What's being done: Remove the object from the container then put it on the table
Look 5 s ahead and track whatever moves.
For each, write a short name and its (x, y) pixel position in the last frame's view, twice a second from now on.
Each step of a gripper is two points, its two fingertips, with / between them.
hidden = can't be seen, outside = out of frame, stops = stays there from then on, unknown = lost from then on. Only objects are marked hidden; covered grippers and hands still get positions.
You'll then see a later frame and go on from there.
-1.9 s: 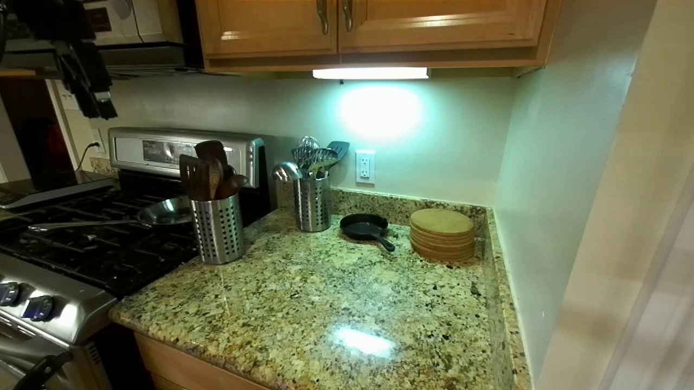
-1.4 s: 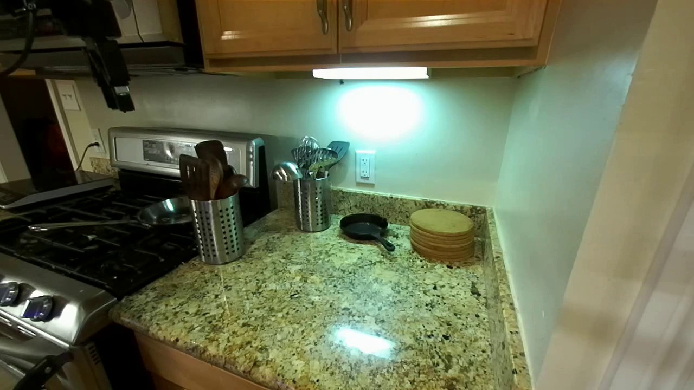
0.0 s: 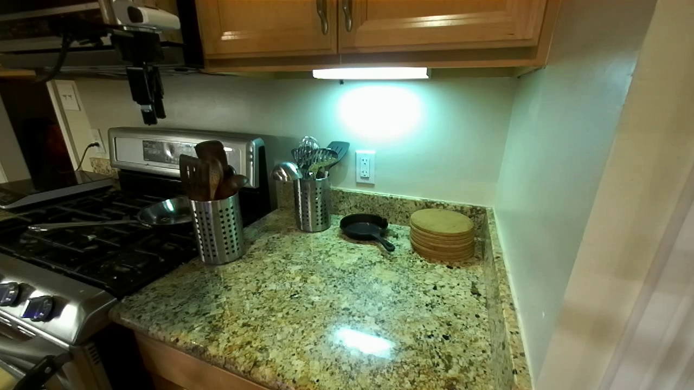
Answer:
wooden spatula: (217, 188) (217, 188) (217, 188) (217, 188) (217, 188) (218, 188) (221, 185) (220, 186) (216, 187) (211, 180) (208, 161)
gripper: (154, 123)/(161, 117) (176, 132)/(181, 121) (197, 145)/(202, 129) (203, 151)/(206, 134) (206, 158)/(208, 140) (212, 159)/(213, 149) (214, 152)/(214, 150) (213, 153)/(213, 151) (205, 154)/(205, 153) (198, 150)/(198, 149) (197, 130)/(198, 128)

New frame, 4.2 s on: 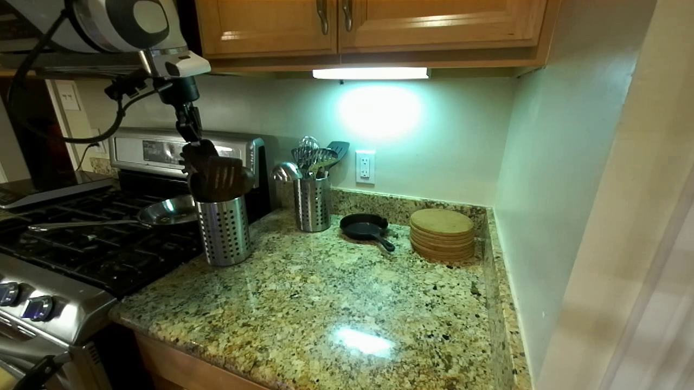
wooden spatula: (213, 185) (210, 176) (207, 151) (205, 121) (203, 91) (203, 74) (209, 111) (215, 148) (220, 189) (224, 220) (224, 222)
gripper: (201, 153)/(202, 152) (198, 144)/(198, 142) (196, 120)/(197, 118) (187, 87)/(188, 85) (171, 38)/(171, 37) (190, 22)/(191, 21) (219, 39)/(220, 38) (221, 100)/(224, 98) (222, 146)/(225, 145) (233, 183)/(236, 182) (236, 187)/(239, 186)

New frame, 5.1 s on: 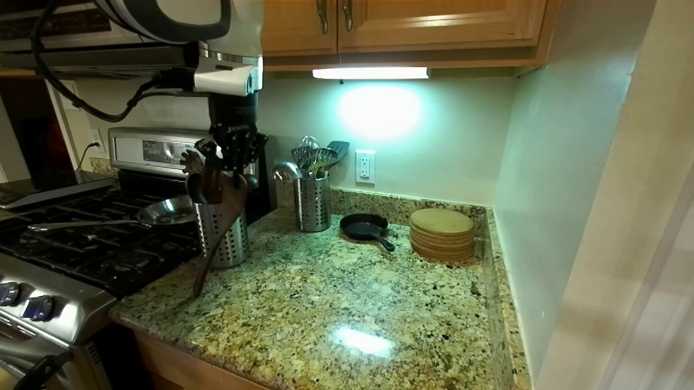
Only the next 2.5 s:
wooden spatula: (224, 222) (243, 229) (262, 235) (278, 242) (286, 256) (294, 282)
gripper: (236, 187)/(239, 186) (242, 192)/(246, 191) (280, 205)/(283, 204) (303, 225)/(306, 224) (315, 255)/(318, 254) (319, 267)/(334, 263)

